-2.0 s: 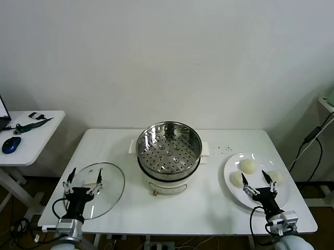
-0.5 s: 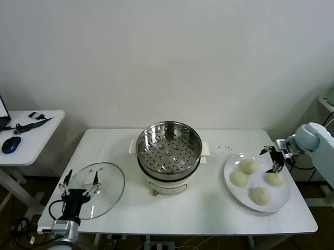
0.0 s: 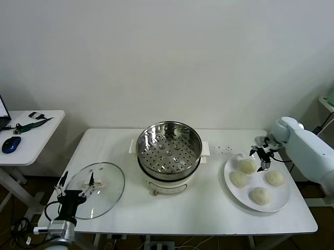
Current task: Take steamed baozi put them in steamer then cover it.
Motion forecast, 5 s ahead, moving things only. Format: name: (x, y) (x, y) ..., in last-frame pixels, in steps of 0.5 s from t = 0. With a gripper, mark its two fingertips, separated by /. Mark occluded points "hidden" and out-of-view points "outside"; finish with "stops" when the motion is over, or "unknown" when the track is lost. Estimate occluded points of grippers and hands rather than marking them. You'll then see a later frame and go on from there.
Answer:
white baozi: (248, 166) (248, 166) (246, 162) (238, 145) (210, 112) (178, 123) (171, 137) (170, 139) stops
robot's left gripper: (67, 171)/(92, 172) (64, 172)/(89, 173) (64, 173)/(89, 173) (64, 173)/(89, 174) (66, 174)/(92, 175) (65, 175)/(91, 177) (65, 177)/(90, 178) (65, 177)/(90, 179) stops
robot's right gripper: (249, 158)/(256, 174) (246, 160)/(253, 175) (246, 160)/(252, 173) (233, 130)/(243, 142) (191, 110)/(206, 117) (168, 127)/(184, 128) (164, 140)/(178, 139) (162, 140)/(180, 139) (173, 118)/(192, 123) (226, 127)/(237, 144) (241, 163)/(247, 181)

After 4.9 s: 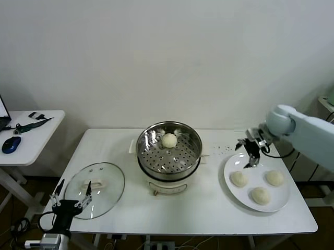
white baozi: (239, 179) (239, 179) (239, 179) (239, 178) (239, 149) (209, 116) (170, 126) (155, 146) (154, 152) stops
robot's left gripper: (64, 179)/(90, 180) (63, 182)/(89, 183) (62, 182)/(88, 184) (62, 183)/(88, 184) (66, 182)/(91, 184) (72, 179)/(98, 181) (73, 178)/(99, 181) (72, 177)/(98, 180) (72, 177)/(98, 180) (72, 178)/(98, 180) (69, 179)/(95, 181)
robot's right gripper: (239, 159)/(246, 177) (242, 169)/(246, 187) (239, 173)/(244, 190) (239, 171)/(243, 186) (236, 134)/(239, 149) (201, 110)/(203, 125) (167, 125)/(169, 140) (155, 143)/(158, 157) (155, 146)/(158, 163) (168, 134)/(172, 151) (214, 137)/(220, 156)

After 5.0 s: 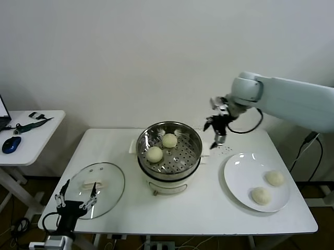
white baozi: (261, 196) (261, 196) (261, 196) (261, 194) (260, 191) (255, 172) (227, 136) (191, 138) (174, 160) (174, 164) (174, 165)
robot's left gripper: (69, 179)/(95, 181) (69, 180)/(95, 183) (68, 183)/(94, 185) (67, 183)/(93, 185) (67, 182)/(93, 184) (67, 183)/(93, 185) (68, 184)/(94, 186) (67, 183)/(93, 185) stops
robot's right gripper: (214, 137)/(220, 156) (247, 171)/(254, 191) (262, 186)/(271, 205) (257, 187)/(266, 206) (258, 186)/(265, 202) (249, 164)/(261, 177) (215, 128)/(232, 135) (177, 140)/(195, 140) (166, 164)/(183, 162) (165, 167)/(185, 164) (170, 144)/(190, 146)

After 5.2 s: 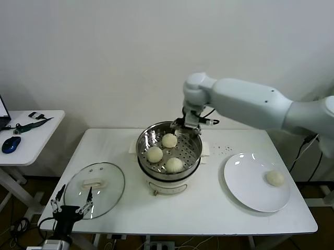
white baozi: (275, 178) (275, 178) (275, 178) (275, 178) (275, 178) (270, 169) (263, 158) (228, 135) (198, 131) (184, 143) (184, 149)
robot's left gripper: (65, 184)/(91, 186) (67, 183)/(93, 185) (67, 185)/(93, 187) (66, 185)/(92, 187) (65, 186)/(91, 188) (64, 187)/(91, 189) (66, 185)/(93, 187) (73, 183)/(99, 186) stops
robot's right gripper: (179, 131)/(198, 138) (230, 127)/(241, 143) (266, 154)/(273, 172) (277, 167)/(283, 185) (275, 171)/(280, 189) (275, 171)/(279, 186) (263, 153)/(265, 167) (226, 121)/(227, 136) (193, 125)/(195, 140) (186, 140)/(189, 154) (184, 143)/(187, 157)

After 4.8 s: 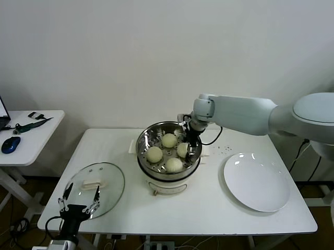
robot's left gripper: (73, 182)/(98, 185) (72, 182)/(98, 185) (72, 182)/(97, 185) (71, 179)/(97, 181) (68, 175)/(95, 178) (64, 169)/(90, 175) (77, 168)/(89, 182) (90, 174)/(96, 187) (91, 171)/(95, 183) (88, 166)/(91, 178) (91, 167)/(94, 175)
robot's right gripper: (185, 144)/(187, 158) (184, 141)/(187, 157) (189, 135)/(192, 152) (195, 121)/(196, 139) (209, 114)/(200, 130) (232, 120)/(216, 131) (251, 139)/(233, 145) (256, 151)/(238, 155) (258, 155)/(239, 160) (256, 157)/(238, 162) (255, 158)/(237, 164)

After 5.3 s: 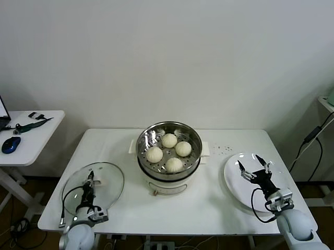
glass lid with white handle: (93, 190) (87, 185) (95, 167) (104, 150) (138, 142) (157, 143) (169, 145) stops
robot's left gripper: (92, 170)/(93, 173) (88, 165)/(88, 167) (76, 152)/(77, 154) (92, 128)/(93, 129) (136, 118)/(136, 120) (163, 121)/(163, 123) (169, 122)/(169, 124) (169, 126)/(169, 128) (169, 127)/(169, 129) (170, 128)/(170, 129) (166, 125)/(167, 135)
robot's right gripper: (256, 158)/(238, 164) (257, 157)/(239, 162) (258, 155)/(240, 161) (255, 155)/(238, 160) (259, 156)/(241, 161) (262, 157)/(244, 162) (264, 158)/(245, 163) (264, 158)/(246, 164) stops

